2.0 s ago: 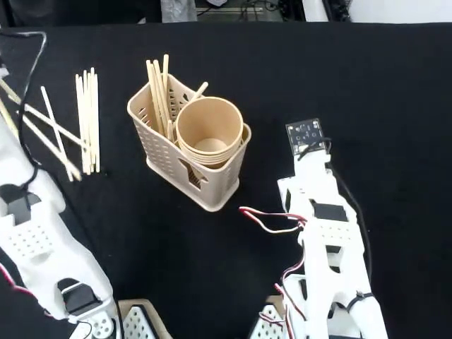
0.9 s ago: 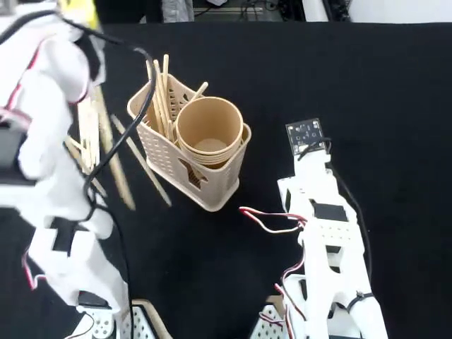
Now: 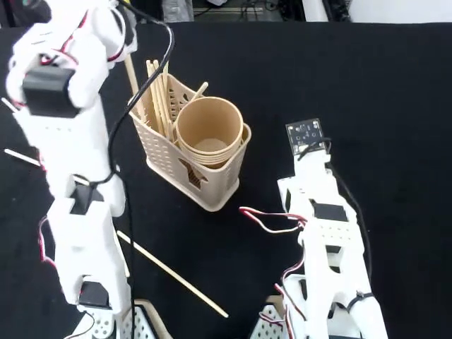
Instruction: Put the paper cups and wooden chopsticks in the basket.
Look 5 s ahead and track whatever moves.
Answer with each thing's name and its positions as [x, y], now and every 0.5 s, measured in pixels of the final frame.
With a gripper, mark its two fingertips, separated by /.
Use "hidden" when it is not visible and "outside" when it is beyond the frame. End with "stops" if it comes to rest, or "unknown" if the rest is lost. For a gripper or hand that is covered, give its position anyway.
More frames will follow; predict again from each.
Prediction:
wooden chopstick: [131, 74] [154, 85] [153, 85] [76, 225] [15, 326] [17, 266] [61, 147] [58, 168] [74, 57] [137, 53] [146, 94]
left gripper: [114, 8]/[124, 7] [140, 25]/[148, 23] [138, 25]/[147, 23] outside outside [0, 244]/[0, 244] [55, 165]/[67, 166] [48, 165]/[65, 160] [66, 48]/[83, 41] [121, 18]/[133, 16] [118, 53]/[143, 47]

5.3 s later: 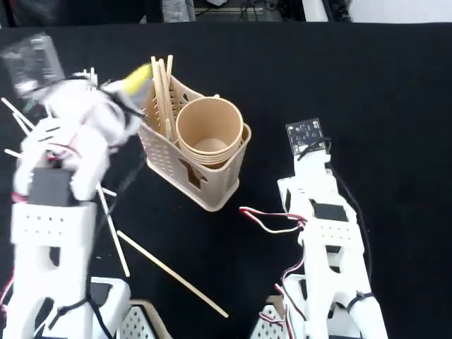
wooden chopstick: [151, 119] [147, 119] [147, 119] [152, 115] [157, 110] stops
wooden chopstick: [110, 220] [110, 220] [110, 220] [109, 211] [108, 199] [79, 164] [77, 111] [124, 91] [170, 97] [165, 105] [159, 111]
wooden chopstick: [61, 172] [61, 172] [61, 172] [63, 168] [65, 162] stops
left gripper: [117, 74]/[150, 65] [82, 174]/[118, 145] [95, 210]/[133, 188] [95, 199]/[122, 186] [91, 180]/[105, 174] [66, 153]/[76, 148] [72, 99]/[85, 98] [121, 76]/[135, 79] [165, 85]/[178, 87] [150, 94]/[173, 94] [120, 118]/[154, 114]

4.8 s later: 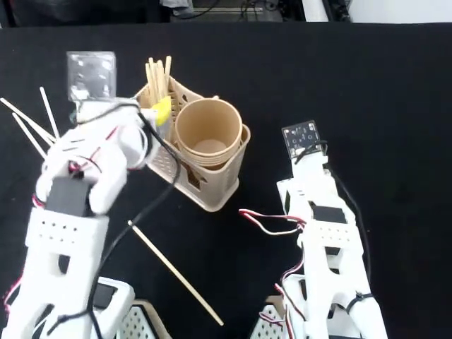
wooden chopstick: [176, 273] [176, 273] [176, 273] [174, 273] [169, 275] [146, 286] [138, 282] [124, 259] [105, 218] [102, 137] [112, 45]
left gripper: [141, 99]/[170, 97] [88, 147]/[129, 138] [105, 208]/[140, 196] [114, 242]/[143, 240] [124, 238]/[146, 237] [130, 236]/[140, 235] [116, 233]/[125, 231] [100, 211]/[109, 208] [80, 170]/[88, 167] [71, 98]/[81, 95] [80, 18]/[92, 16]

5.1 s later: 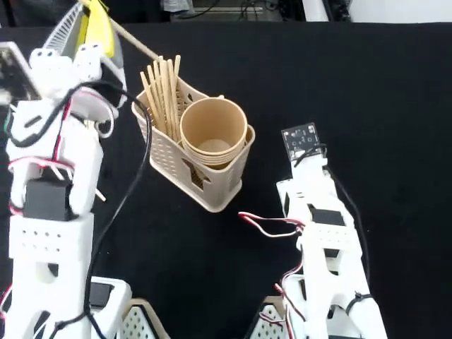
wooden chopstick: [158, 114] [155, 117] [151, 120] [150, 120] [150, 120] [150, 120] [153, 118] [157, 114] stops
wooden chopstick: [114, 26] [98, 42] [81, 57] [111, 72] [120, 68] [125, 72] [142, 98] [155, 115] stops
wooden chopstick: [39, 129] hidden hidden hidden hidden [39, 129] [39, 129] [39, 129] [39, 129] [39, 134] [41, 150]
left gripper: [82, 1]/[95, 0] [60, 14]/[74, 11] [38, 27]/[54, 21] [86, 32]/[97, 28] [88, 15]/[100, 13] [92, 20]/[104, 18] [86, 53]/[109, 45] [29, 87]/[66, 71] [5, 144]/[32, 120] [18, 141]/[34, 127] [16, 141]/[25, 135]

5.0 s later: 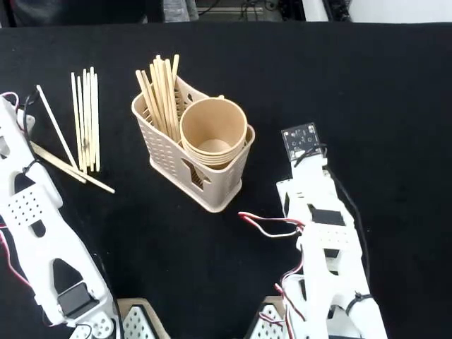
wooden chopstick: [67, 164] [61, 158] [62, 166] [64, 173] [106, 113] [119, 57] [130, 69] [142, 92] [153, 117] stops
wooden chopstick: [41, 150] [34, 144] [34, 144] [34, 144] [34, 144] [34, 144] hidden hidden [34, 144] [34, 142] [35, 138]
left gripper: [16, 141]/[25, 135] [8, 132]/[18, 126] [14, 117]/[27, 113] [20, 101]/[37, 100] [78, 52]/[92, 52] [82, 7]/[96, 6] [101, 18]/[113, 18] [87, 45]/[109, 36] [32, 99]/[56, 75] [0, 141]/[2, 119] [0, 148]/[9, 133]

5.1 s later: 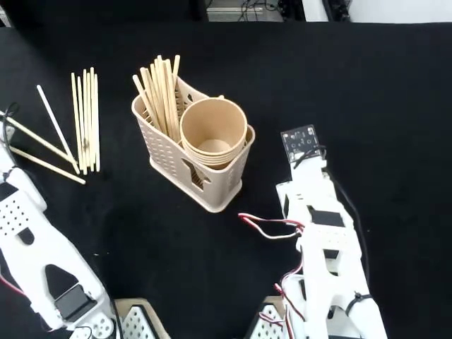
wooden chopstick: [39, 162] [24, 162] [14, 168] [66, 183] [63, 130] [92, 69] [111, 57] [124, 55] [137, 82] [150, 117] [150, 121]
left gripper: [0, 150]/[10, 136] [0, 150]/[4, 143] [0, 144]/[4, 140] [53, 134]/[61, 131] [39, 89]/[49, 86] [70, 46]/[85, 42] [86, 24]/[100, 20] [94, 7]/[105, 5] [110, 23]/[130, 17] [128, 48]/[158, 37] [4, 67]/[41, 50]

